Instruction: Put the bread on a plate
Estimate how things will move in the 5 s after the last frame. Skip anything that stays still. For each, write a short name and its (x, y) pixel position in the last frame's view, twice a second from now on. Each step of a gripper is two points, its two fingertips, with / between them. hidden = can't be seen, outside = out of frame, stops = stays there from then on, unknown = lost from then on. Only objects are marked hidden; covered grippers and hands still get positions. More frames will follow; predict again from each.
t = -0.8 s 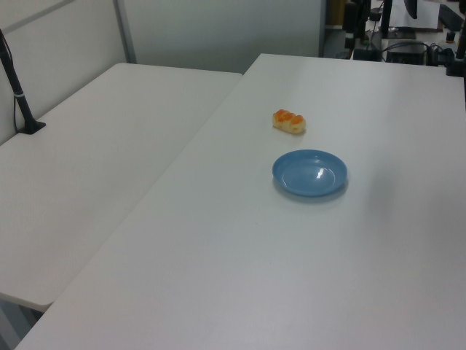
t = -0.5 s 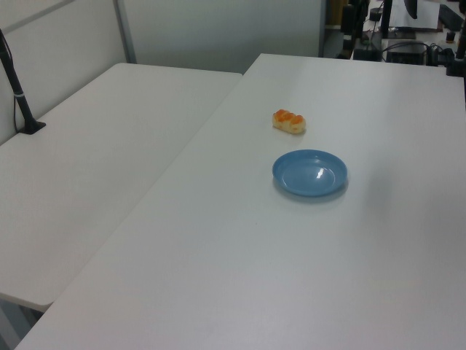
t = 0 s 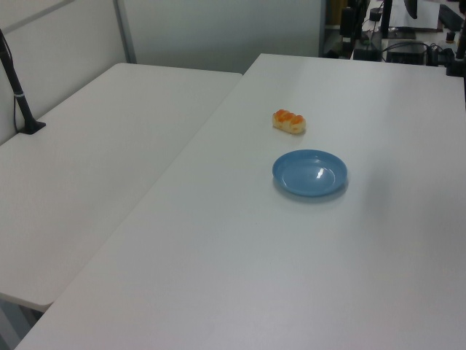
bread roll: (289, 122) (289, 122) (289, 122) (289, 122) (289, 122) (289, 122) (289, 122) (289, 122) (289, 120) (287, 108) (294, 102)
gripper: (357, 40)/(348, 52) (353, 39)/(344, 51) (340, 38)/(328, 50) (317, 83)/(304, 95) (306, 96)/(291, 109) (300, 112)/(286, 125) (297, 114)/(283, 127) (298, 113)/(284, 127) (295, 120)/(287, 128) (291, 105)/(283, 112) (299, 101)/(292, 109)

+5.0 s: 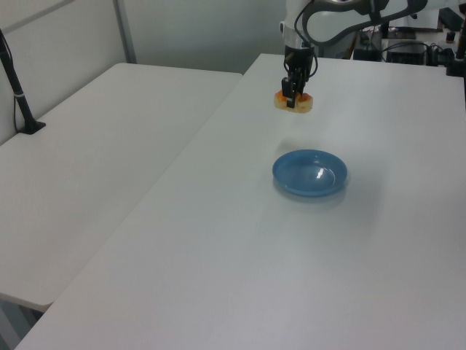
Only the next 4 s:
bread roll: (293, 101) (303, 122) (309, 144) (313, 165) (316, 175) stops
gripper: (299, 100)/(291, 108) (310, 123)/(304, 132) (314, 139)/(308, 150) (316, 150)/(307, 168) (317, 138)/(306, 158) (336, 81)/(321, 97) (351, 53)/(337, 68) (352, 47)/(340, 60) (354, 45)/(343, 58)

